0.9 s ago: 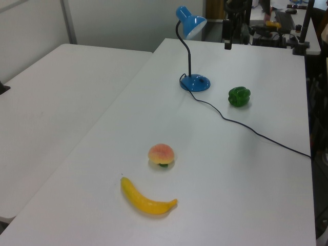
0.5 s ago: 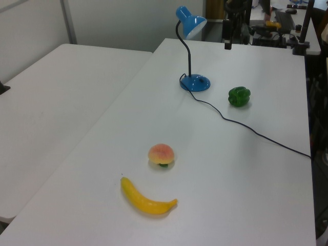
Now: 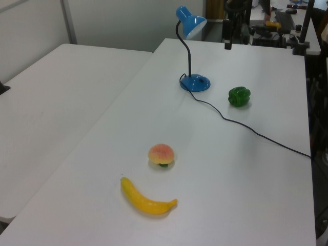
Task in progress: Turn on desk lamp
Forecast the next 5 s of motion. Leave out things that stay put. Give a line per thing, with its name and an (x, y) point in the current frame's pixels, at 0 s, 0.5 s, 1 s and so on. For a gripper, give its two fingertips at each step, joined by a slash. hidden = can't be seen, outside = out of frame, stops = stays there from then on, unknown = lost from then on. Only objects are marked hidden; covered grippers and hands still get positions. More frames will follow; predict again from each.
gripper: (237, 38)/(229, 48) (235, 42)/(230, 49) (233, 47)/(233, 47) (233, 47)/(233, 47) (235, 42)/(234, 42) (237, 41)/(237, 41) (235, 66)/(234, 66) (225, 76)/(225, 76) (212, 77)/(212, 77) (204, 76)/(204, 76) (203, 77)/(203, 77)

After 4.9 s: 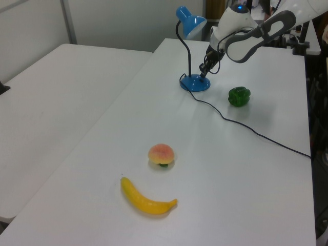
gripper: (203, 76)/(202, 76) (202, 77)/(202, 77) (201, 77)/(201, 77) (201, 78)/(201, 78) (201, 78)/(201, 78) (199, 78)/(199, 78) (199, 77)/(199, 78) (206, 78)/(206, 78) (215, 74)/(214, 74) (227, 60)/(227, 60) (237, 48)/(236, 51)

